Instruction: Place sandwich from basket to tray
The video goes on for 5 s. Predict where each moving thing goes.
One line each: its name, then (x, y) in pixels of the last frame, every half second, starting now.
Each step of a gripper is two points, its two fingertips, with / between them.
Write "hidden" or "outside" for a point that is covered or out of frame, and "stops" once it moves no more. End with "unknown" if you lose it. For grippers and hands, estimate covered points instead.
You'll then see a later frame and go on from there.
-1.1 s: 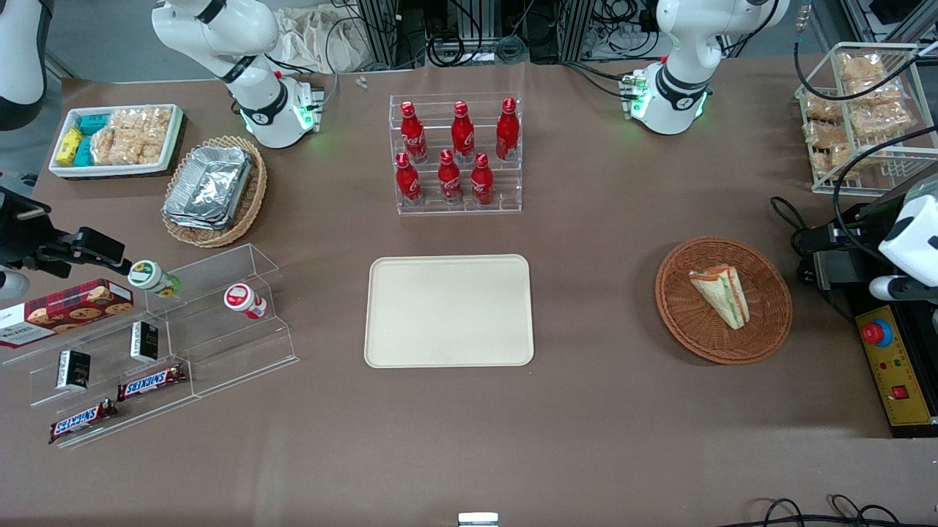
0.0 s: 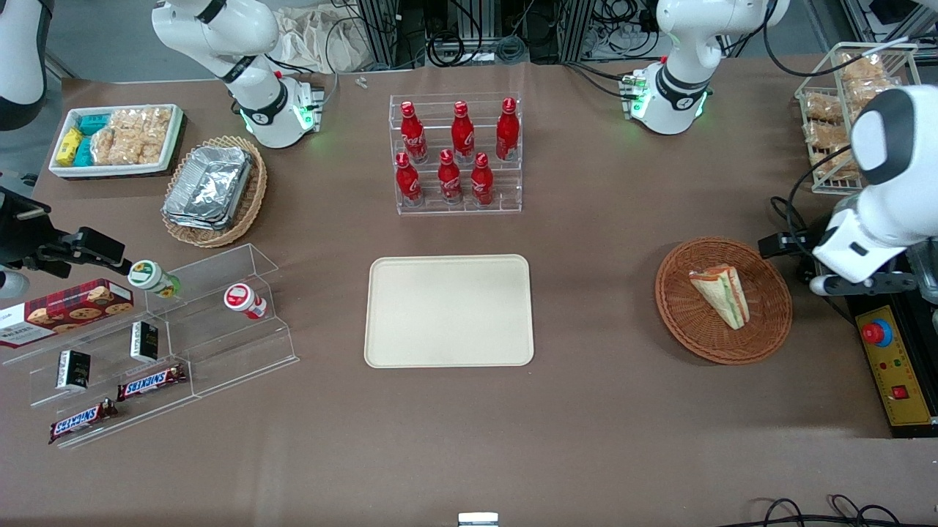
wrapped triangular sandwich: (723, 294) (723, 294) (723, 294) (723, 294) (726, 292) (753, 272) (750, 258) hidden hidden (511, 306) (507, 306)
gripper: (762, 256)/(812, 252) (726, 271)/(767, 260) (712, 287)/(748, 275) (705, 298)/(737, 286) (718, 296)/(730, 291) (755, 274)/(762, 270) (739, 259)/(747, 256) (599, 239)/(607, 239) (514, 271)/(521, 271) (507, 301)/(513, 301) (495, 303)/(518, 304)

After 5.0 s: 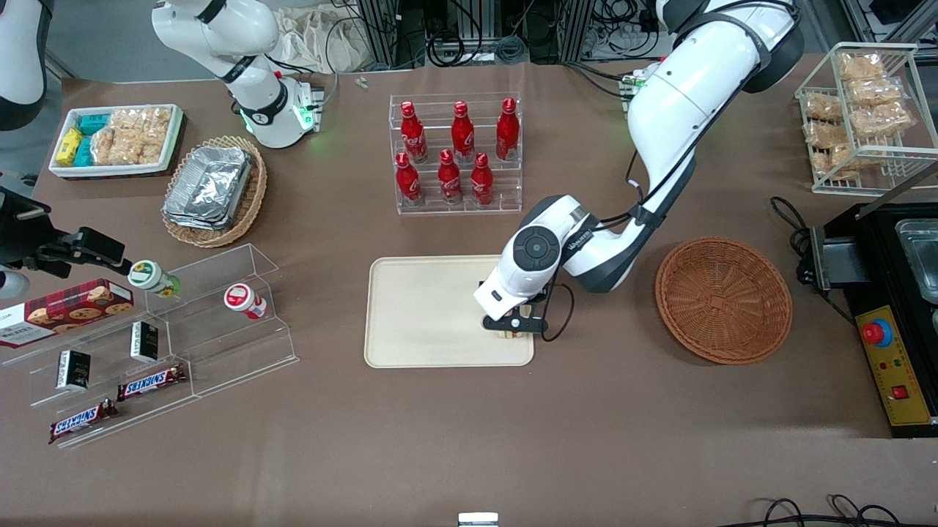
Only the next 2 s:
gripper: (495, 303)/(517, 304) (539, 288)/(583, 286) (659, 251)/(713, 251) (717, 237)/(775, 237) (748, 243)/(805, 237)

